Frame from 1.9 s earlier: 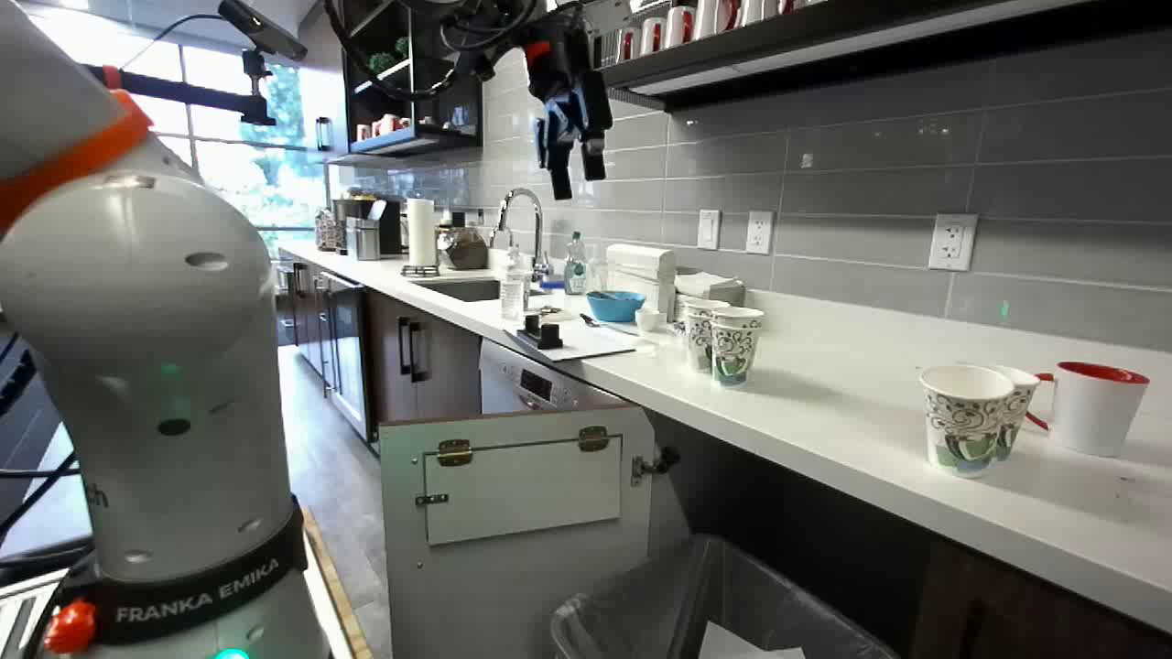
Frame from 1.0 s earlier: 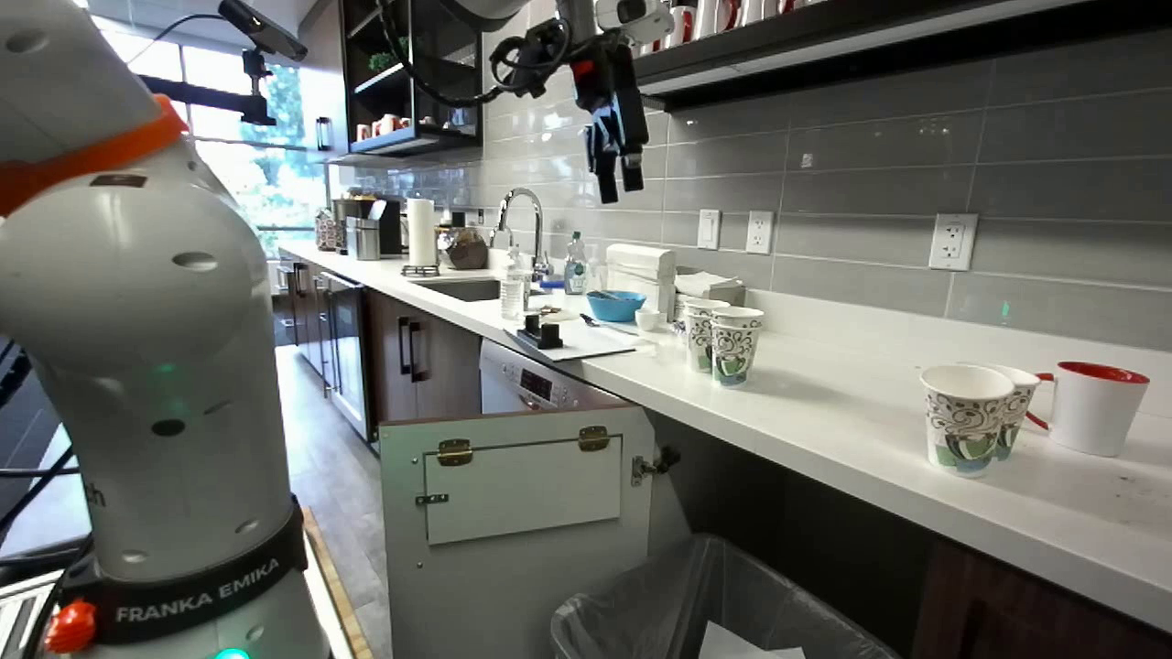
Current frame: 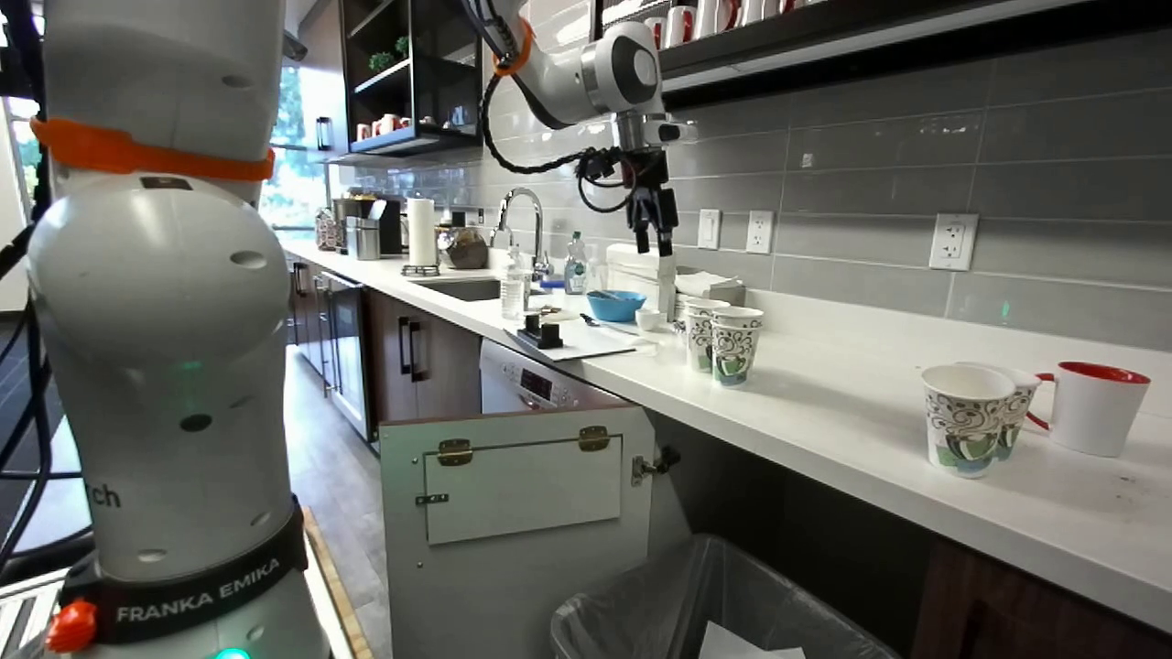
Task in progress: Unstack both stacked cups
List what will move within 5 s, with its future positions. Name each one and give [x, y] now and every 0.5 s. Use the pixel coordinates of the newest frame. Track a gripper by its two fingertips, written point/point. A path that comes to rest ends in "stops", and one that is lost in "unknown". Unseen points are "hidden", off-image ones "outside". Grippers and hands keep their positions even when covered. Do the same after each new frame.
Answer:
gripper: [668, 255]/[646, 253] [672, 256]/[651, 254] [698, 273]/[672, 269] [720, 288]/[693, 283] [728, 298]/[703, 294] [733, 303]/[711, 299] [729, 311]/[713, 308] [730, 311]/[718, 308] [725, 308]/[724, 308] [725, 305]/[724, 305] [724, 298]/[723, 298]

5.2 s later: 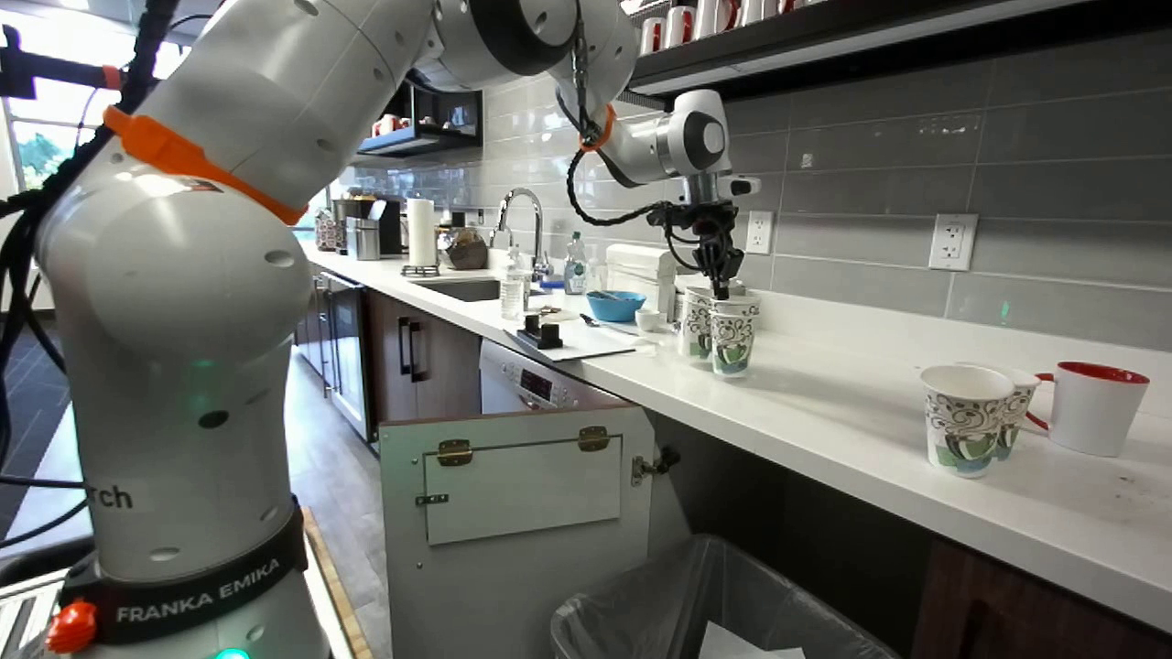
patterned paper cup: [732, 333] [730, 333] [727, 333] [728, 310] [730, 283] [738, 260] [776, 249] [814, 239] [838, 287] [844, 339] [846, 359]
patterned paper cup: [701, 322] [701, 322] [701, 322] [703, 302] [704, 279] [713, 258] [753, 249] [792, 240] [827, 280] [836, 328] [838, 346]
gripper: [724, 298]/[723, 298] [723, 300]/[721, 300] [722, 299]/[721, 299] [721, 286]/[720, 286] [719, 256]/[718, 256] [723, 224]/[722, 224] [752, 188]/[751, 188] [808, 196]/[807, 196] [845, 242]/[845, 241] [852, 296]/[852, 295] [853, 329]/[853, 329]

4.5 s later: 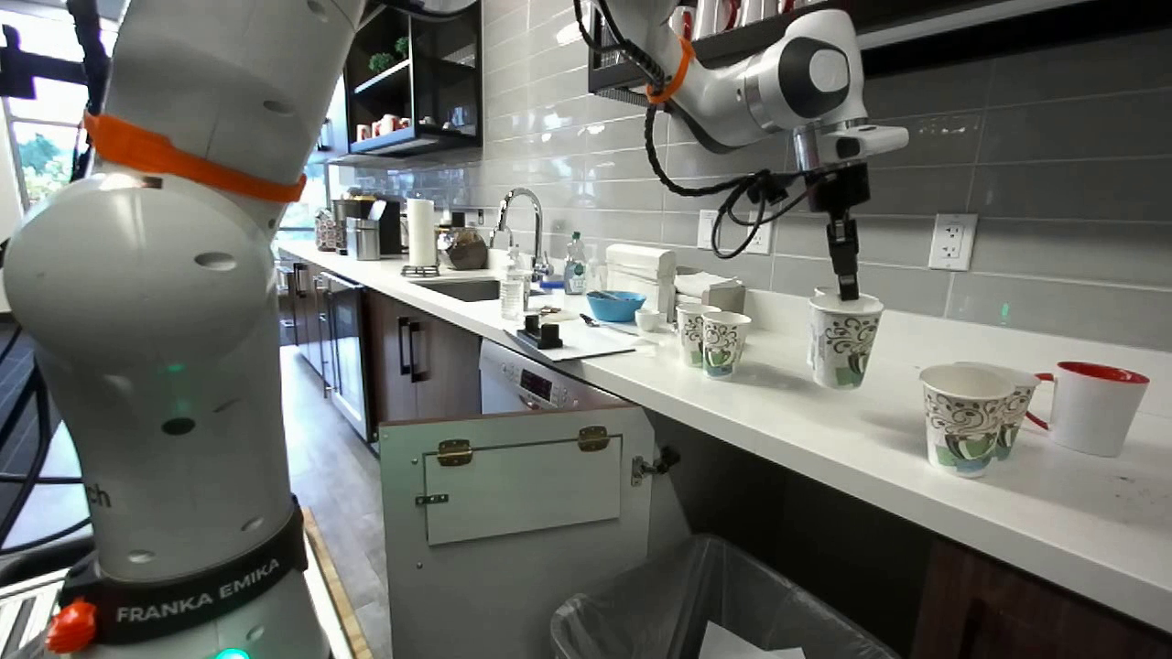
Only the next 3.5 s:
patterned paper cup: [844, 342] [846, 360] [849, 377] [851, 388] stops
patterned paper cup: [837, 331] [838, 347] [840, 362] [842, 372] stops
gripper: [852, 299]/[852, 299] [853, 330]/[853, 330] [859, 337]/[859, 336] [859, 345]/[859, 338] [857, 332]/[856, 318] [817, 288]/[810, 277] [762, 252]/[743, 246] [724, 245]/[702, 242]

